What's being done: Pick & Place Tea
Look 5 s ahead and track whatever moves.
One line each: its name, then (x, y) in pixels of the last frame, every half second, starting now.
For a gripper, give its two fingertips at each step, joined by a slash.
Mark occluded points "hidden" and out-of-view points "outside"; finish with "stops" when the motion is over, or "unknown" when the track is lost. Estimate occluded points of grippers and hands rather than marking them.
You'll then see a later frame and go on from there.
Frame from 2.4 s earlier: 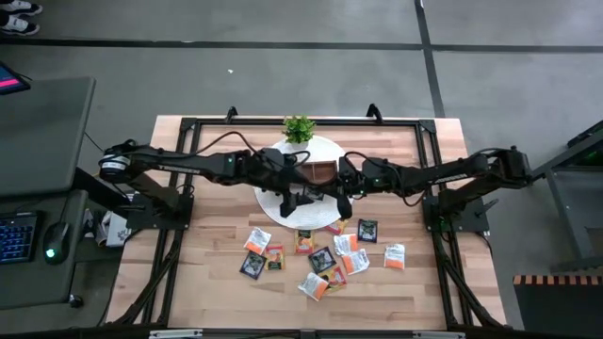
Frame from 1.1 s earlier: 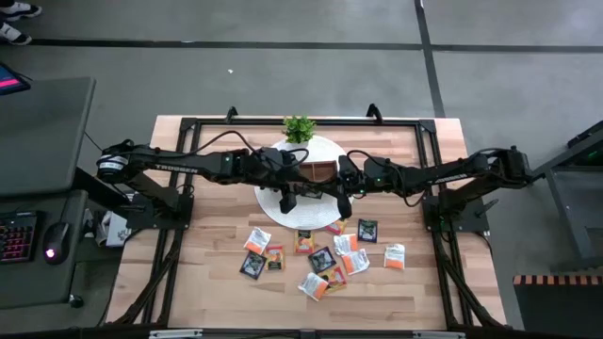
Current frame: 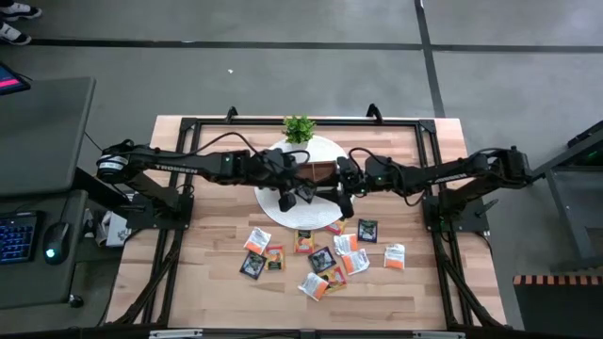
black tea packet: (305, 192) (285, 175) (284, 173) stops
robot's left gripper: (304, 181)/(304, 181) (286, 166)/(286, 166) (280, 171)/(280, 171) (281, 166)/(281, 166) (281, 171)/(281, 171) (277, 171)/(277, 171) (277, 166)/(282, 175) (273, 157)/(281, 170) (261, 153)/(269, 165) (249, 161)/(256, 172) (245, 191)/(252, 204)
robot's right gripper: (314, 195)/(313, 185) (329, 179)/(331, 167) (361, 166)/(363, 153) (375, 164)/(377, 151) (374, 168)/(376, 156) (374, 169)/(376, 157) (374, 169)/(376, 156) (378, 168)/(382, 155) (394, 179)/(393, 165) (389, 179)/(388, 165) (387, 177)/(387, 164)

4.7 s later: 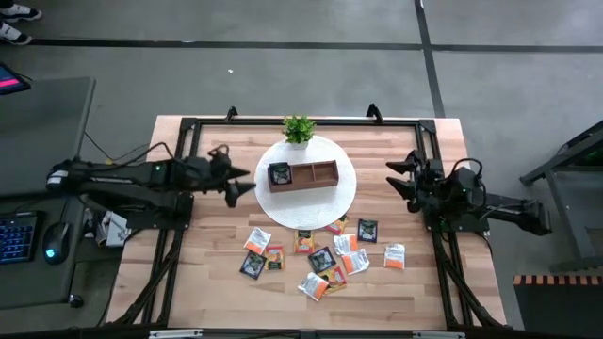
robot's left gripper: (251, 173)/(257, 185) (240, 200)/(246, 213) (231, 223)/(240, 234) (243, 250)/(253, 257) (245, 258)/(257, 263) (244, 259)/(257, 264) (247, 257)/(258, 262) (247, 252)/(259, 258) (245, 256)/(258, 263) (246, 258)/(259, 264) (249, 260)/(253, 262)

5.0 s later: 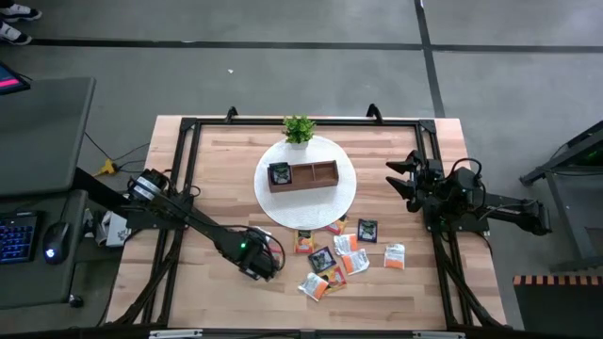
robot's left gripper: (249, 260)/(253, 262) (251, 254)/(251, 254) (271, 224)/(271, 224) (282, 183)/(282, 183) (286, 165)/(286, 165) (284, 161)/(284, 161) (280, 160)/(280, 160) (282, 163)/(282, 163) (283, 167)/(283, 167) stops

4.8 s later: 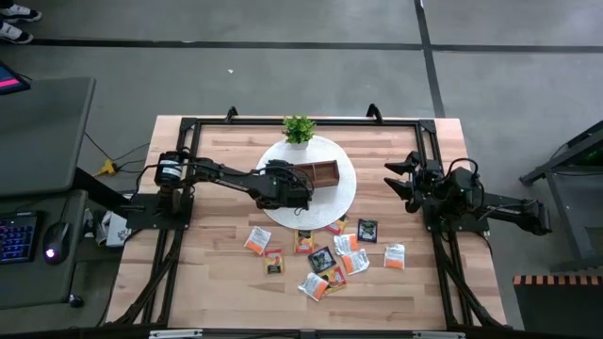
robot's left gripper: (279, 167)/(286, 168) (275, 167)/(282, 168) (273, 161)/(281, 162) (274, 151)/(282, 154) (282, 165)/(287, 172) (266, 177)/(268, 185) (252, 203)/(255, 211) (251, 221)/(257, 228) (249, 222)/(260, 230) (250, 225)/(262, 233) (252, 226)/(263, 234)

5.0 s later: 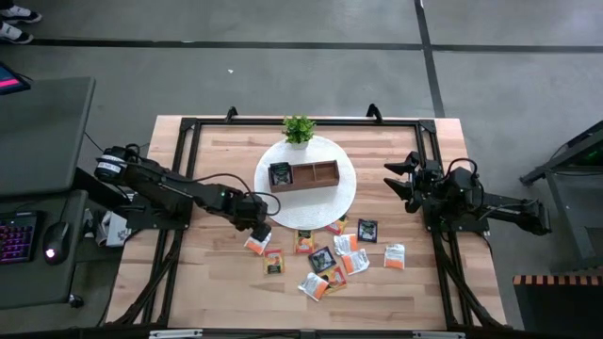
white and orange tea packet: (257, 241) (257, 241) (257, 241) (257, 241) (258, 242) (259, 245) (258, 243) (263, 234) (270, 212) (279, 191) (291, 174)
robot's left gripper: (252, 226)/(263, 234) (253, 227)/(264, 235) (253, 228)/(265, 236) (255, 231)/(266, 238) (255, 232)/(265, 240) (256, 234)/(259, 237) (256, 233)/(256, 233) (260, 223)/(260, 223) (263, 205)/(263, 205) (275, 184)/(275, 184) (286, 171)/(286, 171)

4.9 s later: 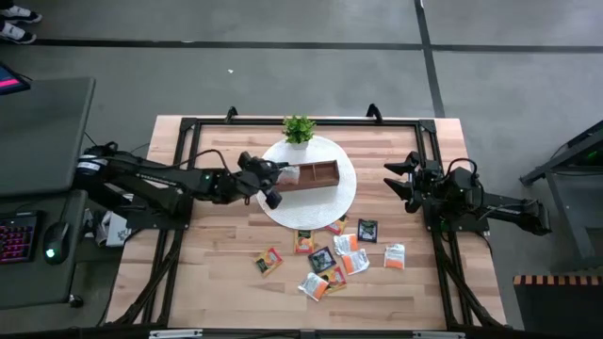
white and orange tea packet: (288, 175) (302, 168) (304, 164) (304, 165) (303, 167) stops
robot's left gripper: (282, 171)/(282, 171) (296, 163)/(296, 163) (300, 159)/(300, 159) (299, 161)/(299, 161) (298, 164)/(298, 164) (298, 165)/(298, 165) (297, 164)/(301, 168) (293, 159)/(299, 165) (296, 156)/(303, 163) (281, 169)/(288, 177) (273, 196)/(279, 202)

